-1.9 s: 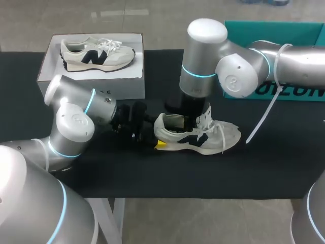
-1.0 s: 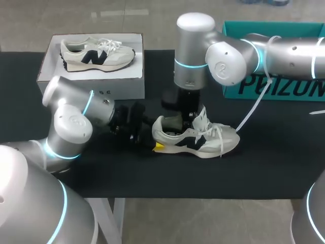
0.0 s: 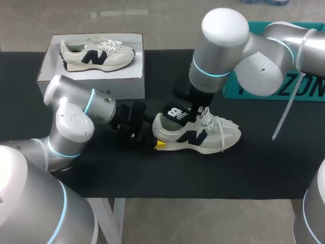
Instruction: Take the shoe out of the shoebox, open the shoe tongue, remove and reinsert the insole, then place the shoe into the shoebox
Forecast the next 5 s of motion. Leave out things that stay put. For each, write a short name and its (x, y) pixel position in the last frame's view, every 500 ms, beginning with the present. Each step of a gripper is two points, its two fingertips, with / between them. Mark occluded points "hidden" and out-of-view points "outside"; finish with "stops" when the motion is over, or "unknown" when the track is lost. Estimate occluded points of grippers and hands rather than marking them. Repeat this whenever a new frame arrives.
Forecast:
black and blue insole: (195, 125) (188, 120) (181, 109) (181, 87) (191, 63) (199, 58) (196, 55) (195, 56) (195, 56) (190, 51) (189, 50)
robot's right gripper: (193, 116)/(193, 116) (190, 110)/(190, 109) (174, 100)/(175, 100) (176, 74)/(176, 74) (189, 51)/(190, 51) (199, 47)/(199, 46) (194, 42)/(195, 41) (203, 36)/(204, 36) (203, 35)/(204, 35) (201, 33)/(201, 33) (200, 38)/(200, 38)

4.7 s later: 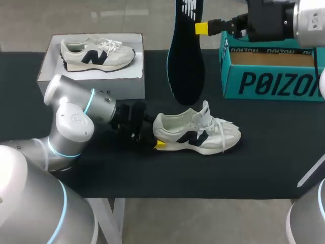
black and blue insole: (186, 48) (191, 52) (195, 55) (198, 55) (198, 53) (200, 55) (206, 59) (207, 60) stops
robot's left gripper: (164, 130)/(164, 145) (164, 130)/(164, 145) (164, 130)/(164, 145) (164, 130)/(164, 145) (164, 129)/(164, 146) (162, 120)/(163, 138) (159, 108)/(158, 126) (158, 106)/(158, 125) (156, 91)/(162, 109) (169, 95)/(169, 113) (172, 95)/(172, 112)
robot's right gripper: (197, 28)/(197, 28) (207, 34)/(207, 34) (212, 37)/(212, 37) (205, 37)/(206, 37) (211, 24)/(211, 24) (210, 38)/(210, 37) (216, 39)/(216, 39) (214, 45)/(214, 45) (212, 42)/(212, 42) (217, 43)/(217, 43) (220, 44)/(221, 44)

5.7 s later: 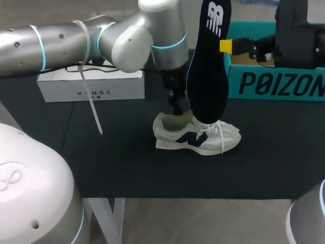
white sneaker: (196, 133) (196, 133) (194, 131) (190, 126) (184, 116) (186, 111) (187, 114) (188, 116) stops
black and blue insole: (209, 64) (209, 66) (208, 67) (208, 67) (209, 66) (208, 65) (207, 65) (206, 66) (205, 66) (203, 64) (201, 62)
robot's left gripper: (183, 99)/(180, 117) (189, 106)/(188, 123) (189, 117)/(188, 123) (188, 116)/(188, 117) (180, 103)/(180, 103) (185, 98)/(184, 98) (190, 102)/(189, 102) (193, 105)/(192, 105) (201, 105)/(189, 106) (199, 81)/(178, 89) (194, 60)/(175, 75)
robot's right gripper: (220, 45)/(221, 45) (221, 48)/(221, 48) (220, 49)/(221, 49) (221, 50)/(222, 50) (222, 49)/(222, 49) (221, 48)/(221, 48) (220, 49)/(220, 49) (219, 50)/(219, 50) (218, 50)/(219, 50) (215, 48)/(216, 48) (213, 46)/(213, 46)

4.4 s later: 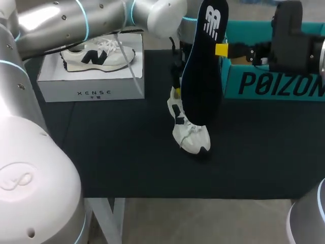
black and blue insole: (204, 64) (201, 63) (199, 61) (194, 59) (202, 62) (209, 64) (211, 61) (209, 54) (205, 51) (201, 51) (198, 50)
robot's left gripper: (200, 87)/(179, 93) (194, 64)/(174, 78) (190, 52)/(176, 72) (191, 38)/(179, 62) (186, 35)/(175, 60) (183, 33)/(177, 55) (185, 35)/(183, 52) (201, 37)/(199, 56) (203, 49)/(201, 60) (207, 54)/(207, 55) (202, 49)/(202, 51)
robot's right gripper: (216, 49)/(216, 49) (213, 46)/(214, 46) (211, 46)/(211, 46) (208, 43)/(208, 43) (211, 45)/(211, 45) (224, 45)/(224, 45) (228, 40)/(228, 41) (221, 36)/(221, 36) (216, 32)/(216, 32) (212, 31)/(212, 32) (219, 26)/(223, 43)

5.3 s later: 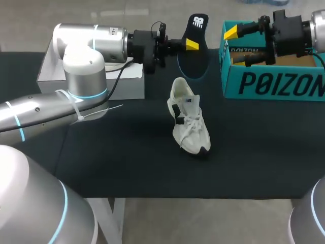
black and blue insole: (194, 49) (193, 51) (193, 51) (194, 51) (195, 46) (195, 41) (196, 36) (199, 43) (196, 33) stops
robot's left gripper: (198, 48)/(198, 50) (197, 51)/(197, 52) (198, 49)/(198, 51) (198, 50)/(198, 51) (197, 54)/(196, 54) (194, 49)/(194, 49) (196, 45)/(196, 44) (197, 52)/(197, 51) (192, 40)/(192, 38) (190, 41)/(189, 40) (193, 39)/(192, 37)
robot's right gripper: (224, 37)/(230, 59) (231, 34)/(247, 51) (227, 35)/(247, 50) (226, 36)/(245, 51) (226, 39)/(244, 54) (225, 40)/(244, 56) (225, 41)/(244, 56) (227, 40)/(245, 56) (226, 43)/(244, 59) (225, 45)/(244, 61) (225, 46)/(243, 62)

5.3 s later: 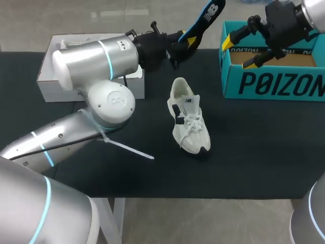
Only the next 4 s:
black and blue insole: (194, 35) (190, 30) (186, 24) (182, 15) (181, 7) (179, 2) (181, 1) (179, 3) (179, 7)
robot's left gripper: (194, 38)/(194, 37) (191, 29)/(191, 28) (190, 29)/(190, 29) (187, 17)/(187, 17) (187, 14)/(186, 15) (183, 3)/(183, 5) outside/(182, 0) outside outside
robot's right gripper: (223, 49)/(241, 65) (224, 49)/(241, 65) (224, 52)/(241, 68) (222, 53)/(239, 69) (222, 55)/(239, 71) (220, 54)/(237, 71) (219, 55)/(236, 71) (216, 56)/(233, 72) (215, 56)/(232, 72)

